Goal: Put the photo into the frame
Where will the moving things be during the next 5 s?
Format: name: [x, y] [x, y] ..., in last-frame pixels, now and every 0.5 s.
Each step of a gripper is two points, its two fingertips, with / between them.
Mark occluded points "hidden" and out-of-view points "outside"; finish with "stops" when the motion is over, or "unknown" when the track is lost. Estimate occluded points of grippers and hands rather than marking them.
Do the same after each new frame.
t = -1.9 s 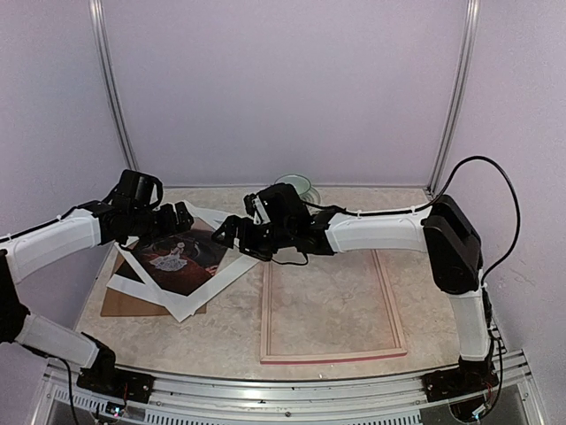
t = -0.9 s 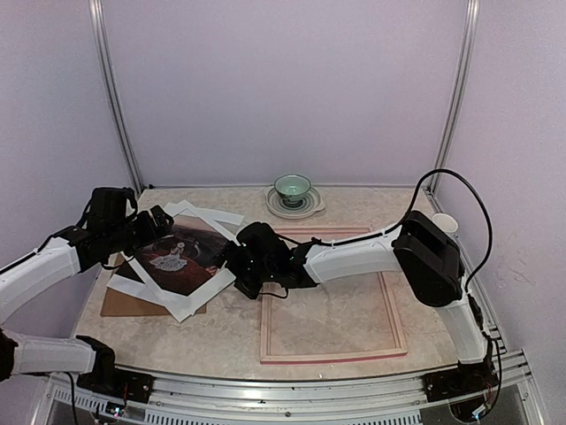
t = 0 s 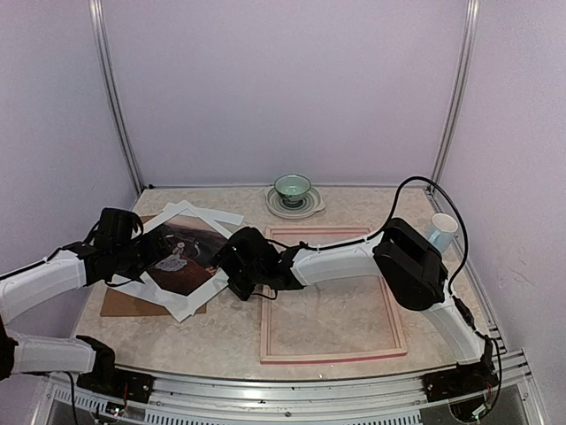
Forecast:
white mat border: [184, 254] [184, 254] [183, 254] [183, 252] [183, 252] [182, 251] [180, 249] [189, 247] [220, 245] [257, 258] [282, 274]
robot's left gripper: [148, 262]/[172, 245] [155, 280]/[179, 262] [160, 290]/[184, 272] [162, 289]/[186, 271] [163, 289]/[186, 272] [162, 289]/[186, 271] [162, 289]/[186, 271] [157, 282]/[181, 263] [151, 260]/[176, 240] [160, 264]/[185, 245] [195, 279]/[222, 264]
robot's right gripper: [208, 261]/[229, 285] [209, 261]/[228, 285] [209, 261]/[227, 285] [210, 261]/[226, 285] [207, 261]/[223, 286] [207, 262]/[220, 280] [216, 263]/[218, 265] [227, 271]/[227, 271] [247, 256]/[247, 256] [308, 285]/[308, 285] [340, 325]/[344, 329]

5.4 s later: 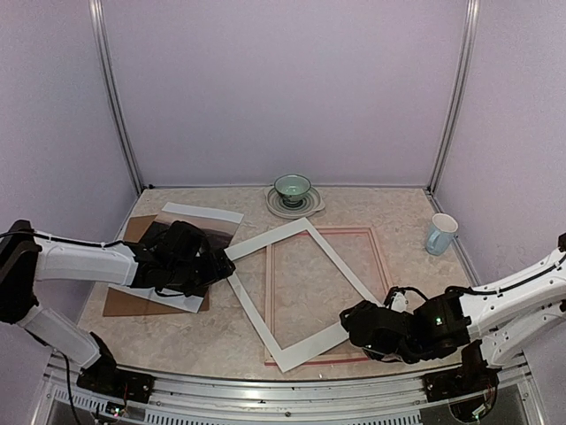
white mat border: [300, 286] [300, 286] [300, 286] [300, 286] [300, 286] [300, 286] [300, 287] [301, 288] [304, 288] [308, 285] [321, 282]
robot's left gripper: [206, 281]/[234, 267] [214, 280]/[241, 266] [230, 269]/[254, 255] [224, 269]/[251, 255] [224, 282]/[249, 269] [228, 284]/[253, 272] [232, 283]/[257, 270] [234, 282]/[258, 270] [236, 280]/[260, 268] [237, 280]/[261, 268] [232, 270]/[258, 257]
robot's right gripper: [343, 314]/[357, 332] [363, 229]/[387, 244] [333, 195]/[356, 196] [322, 224]/[338, 225] [320, 236]/[333, 238] [320, 243]/[334, 245] [321, 247]/[335, 249] [331, 254]/[339, 258] [336, 254]/[337, 255] [342, 253]/[342, 253] [360, 249]/[360, 249]

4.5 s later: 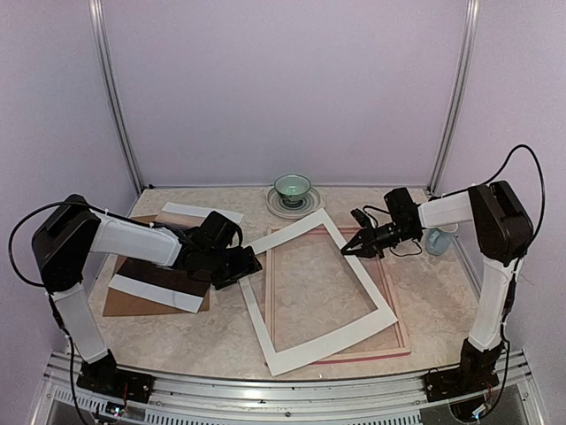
white mat border: [309, 285] [322, 282] [331, 283] [337, 284] [336, 285] [336, 285] stops
robot's left gripper: [237, 280]/[261, 268] [232, 268]/[257, 255] [220, 257]/[247, 242] [217, 257]/[244, 241] [219, 259]/[247, 244] [221, 261]/[249, 246] [222, 262]/[249, 246] [221, 264]/[248, 249] stops
robot's right gripper: [343, 252]/[343, 252] [362, 249]/[362, 249] [373, 254]/[373, 254] [380, 257]/[380, 257] [380, 260]/[380, 260] [378, 260]/[378, 260] [374, 262]/[374, 262] [371, 262]/[371, 262] [371, 262]/[373, 263] [370, 263]/[377, 267] [365, 259]/[377, 263]

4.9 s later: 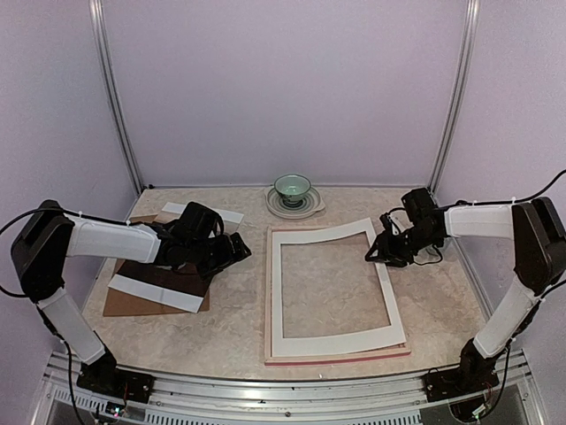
photo print with white margins: [180, 252] [180, 252] [180, 252] [180, 252] [180, 252] [180, 252] [180, 252] [180, 252] [180, 252] [180, 252] [192, 252]
brown backing board: [164, 263] [164, 263] [164, 263] [164, 263] [164, 263] [164, 263] [164, 263] [164, 263] [164, 263] [164, 263] [177, 262]
robot's left gripper: [223, 268]/[250, 253] [223, 268]/[250, 253] [223, 269]/[250, 254] [218, 268]/[246, 253] [191, 248]/[219, 234] [159, 243]/[184, 223] [126, 231]/[146, 207] [113, 245]/[132, 223] [114, 253]/[133, 234] [117, 252]/[137, 232] [131, 249]/[152, 230]
robot's right gripper: [366, 259]/[377, 263] [368, 263]/[382, 266] [372, 261]/[387, 263] [368, 254]/[396, 257] [368, 242]/[393, 248] [308, 216]/[331, 227] [222, 225]/[246, 235] [213, 242]/[238, 253] [210, 245]/[235, 255] [212, 246]/[237, 256] [215, 253]/[240, 265]

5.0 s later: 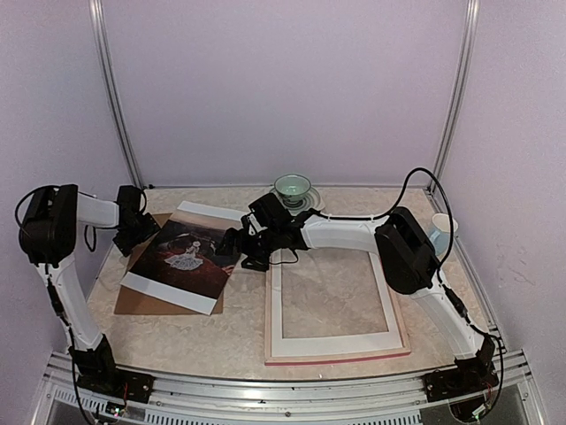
brown backing board: [178, 262] [189, 265] stops
robot's left gripper: [132, 249]/[154, 231] [141, 255]/[164, 238] [141, 256]/[164, 239] [141, 257]/[165, 240] [141, 256]/[165, 240] [141, 256]/[165, 241] [141, 256]/[165, 241] [142, 256]/[166, 241] [144, 239]/[171, 225] [153, 214]/[185, 203] [203, 227]/[241, 235]
robot's right gripper: [215, 253]/[241, 265] [218, 250]/[243, 266] [223, 247]/[246, 267] [224, 242]/[244, 264] [225, 236]/[242, 259] [224, 235]/[234, 251] [225, 249]/[233, 260] [225, 252]/[226, 254] [226, 255]/[226, 255] [230, 248]/[230, 248] [232, 253]/[232, 253]

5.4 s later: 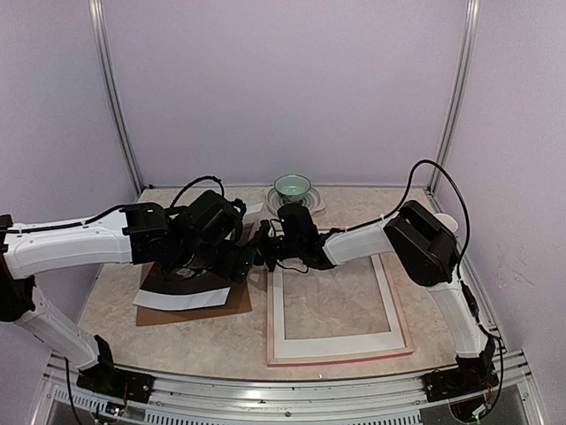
photo print with white margins: [202, 254] [202, 254] [202, 253] [202, 253] [202, 253] [202, 253] [204, 255] [219, 246] [239, 230] [268, 221] [308, 226]
robot's left gripper: [215, 248]/[252, 264] [218, 272]/[250, 294] [222, 274]/[245, 295] [222, 275]/[241, 293] [223, 275]/[236, 288] [224, 277]/[230, 282] [226, 279]/[226, 279] [228, 255]/[228, 255] [240, 214]/[240, 214] [266, 182]/[267, 182] [295, 147]/[295, 147]
robot's right gripper: [235, 252]/[235, 252] [234, 251]/[234, 251] [234, 250]/[234, 250] [234, 249]/[234, 249] [233, 248]/[233, 248] [233, 249]/[234, 250] [231, 244]/[236, 255] [240, 237]/[250, 260] [268, 199]/[277, 225] [331, 188]/[343, 214] [383, 170]/[396, 197]

